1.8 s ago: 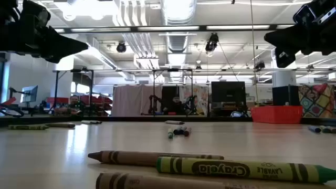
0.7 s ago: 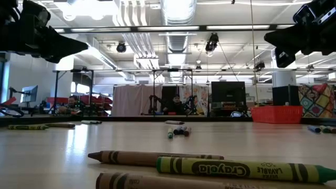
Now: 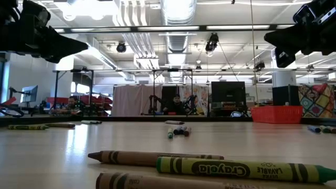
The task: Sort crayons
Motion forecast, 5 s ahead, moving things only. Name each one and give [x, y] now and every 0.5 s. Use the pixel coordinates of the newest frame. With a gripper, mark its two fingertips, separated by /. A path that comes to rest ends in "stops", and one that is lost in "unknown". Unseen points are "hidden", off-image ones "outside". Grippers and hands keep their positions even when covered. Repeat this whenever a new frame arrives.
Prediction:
robot's left gripper: [87, 47]/[86, 46] [87, 47]/[86, 46] [87, 47]/[86, 46] [87, 47]/[86, 46] [87, 47]/[86, 46] [87, 48]/[86, 48] [87, 46]/[87, 45] [88, 51]/[87, 50] [94, 71]/[95, 66] [98, 78]/[100, 73] [104, 76]/[106, 72]
robot's right gripper: [262, 48]/[262, 48] [262, 48]/[262, 48] [262, 48]/[262, 48] [261, 46]/[261, 46] [260, 47]/[260, 47] [258, 73]/[258, 73] [258, 80]/[258, 81] [259, 92]/[259, 92] [259, 93]/[262, 96] [287, 96]/[291, 99] outside/[335, 115]

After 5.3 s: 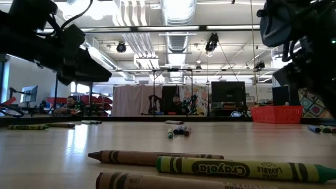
blue crayon: [314, 129] [312, 129] [312, 129] [312, 129] [306, 129] [285, 127] [260, 126] [245, 125] [235, 124] [230, 124] [228, 124]
green crayon: [324, 129] [320, 129] [321, 129] [321, 129] [317, 129] [308, 129] [301, 128] stops
brown crayon: [332, 130] [328, 130] [329, 130] [329, 130] [325, 130] [319, 130] [293, 117] [256, 90] [258, 80] hidden hidden
robot's left gripper: [108, 80]/[111, 76] [119, 77]/[122, 74] [123, 81]/[126, 79] [123, 81]/[126, 80] [122, 81]/[126, 80] [119, 79]/[123, 80] [123, 78]/[127, 79] [129, 73]/[133, 74] [121, 85]/[125, 86] [118, 89]/[123, 90] [110, 108]/[114, 108]
robot's right gripper: outside outside outside/[327, 118] outside/[334, 123] outside/[332, 128] outside/[331, 133] [294, 128]/[294, 128] [242, 71]/[242, 71] [263, 81]/[264, 80] [266, 95]/[274, 91] [230, 83]/[239, 82]

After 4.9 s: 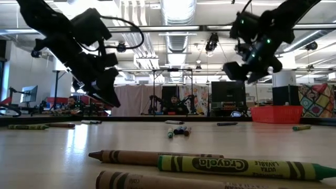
robot's left gripper: [113, 106]/[117, 106] [96, 108]/[100, 110] [157, 105]/[158, 107] [176, 114]/[176, 115] [160, 116]/[160, 116] [141, 103]/[143, 103] [137, 89]/[138, 88] stops
robot's right gripper: [236, 85]/[245, 83] [229, 83]/[237, 81] [223, 80]/[231, 79] [230, 81]/[238, 79] [231, 90]/[238, 89] [226, 116]/[233, 115] [218, 109]/[222, 108] [279, 113]/[278, 111] [305, 108]/[301, 106] [317, 110]/[310, 109] [312, 120]/[302, 118]

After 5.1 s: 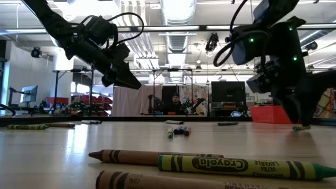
green crayon: [301, 128] [305, 128] [295, 124] [213, 105] [193, 85] [166, 62] [153, 53] [139, 44] [138, 49] [92, 65] hidden
robot's left gripper: [138, 87]/[140, 86] [138, 87]/[140, 86] [138, 88]/[140, 86] [134, 89]/[135, 86] [130, 90]/[130, 87] [137, 57]/[136, 52] [138, 55]/[134, 46] [146, 49]/[143, 44] [149, 52]/[149, 52] [94, 86]/[94, 86] outside
robot's right gripper: [308, 125]/[299, 123] [312, 133]/[302, 130] [294, 132]/[294, 131] [187, 85]/[187, 86] [198, 90]/[198, 90] [153, 37]/[153, 37] [142, 38]/[142, 39] [139, 35]/[139, 36] [139, 40]/[139, 40] [162, 41]/[166, 45] [170, 47]/[175, 51]

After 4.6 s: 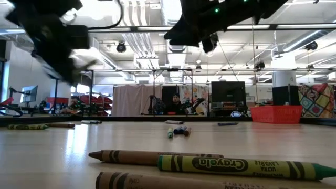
blue crayon: [228, 124] [228, 124] [228, 124] [228, 124] [228, 124] [228, 124] [229, 119] [253, 94] [285, 66] hidden hidden
robot's left gripper: [69, 85]/[69, 84] outside outside [10, 71]/[2, 62] [79, 85]/[80, 82] [92, 93]/[94, 94] [90, 104]/[91, 105] [91, 102]/[93, 103] [106, 90]/[107, 90] [123, 68]/[119, 67] [133, 67]/[130, 66]
robot's right gripper: [165, 39]/[169, 43] [171, 50]/[176, 53] [170, 55]/[175, 59] [177, 88]/[182, 91] [210, 104]/[211, 102] [223, 117]/[222, 115] [228, 130]/[226, 129] [242, 92]/[242, 92] [313, 65]/[313, 65] outside outside

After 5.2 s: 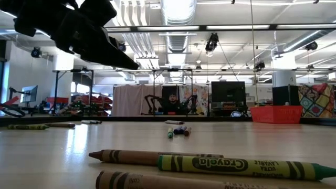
dark crayon with gray wrapper: [175, 122] [175, 122] [175, 122] [175, 122] [175, 122] [178, 123] [181, 123] [185, 123] [190, 123] stops
robot's left gripper: [137, 67]/[134, 65] [138, 65]/[136, 63] [134, 64]/[138, 62] [131, 57]/[136, 56] [129, 60]/[134, 59] [126, 65]/[131, 65] [127, 66]/[131, 66] [126, 70]/[130, 70] [127, 69]/[132, 68] [134, 71]/[138, 71] [135, 84]/[138, 85]
robot's right gripper: outside outside [264, 84]/[269, 84] [197, 106]/[204, 105] [177, 114]/[184, 113] [179, 126]/[184, 125] [185, 125]/[185, 125] [197, 117]/[197, 117] [204, 104]/[204, 104] [192, 117]/[196, 117] [196, 128]/[197, 128]

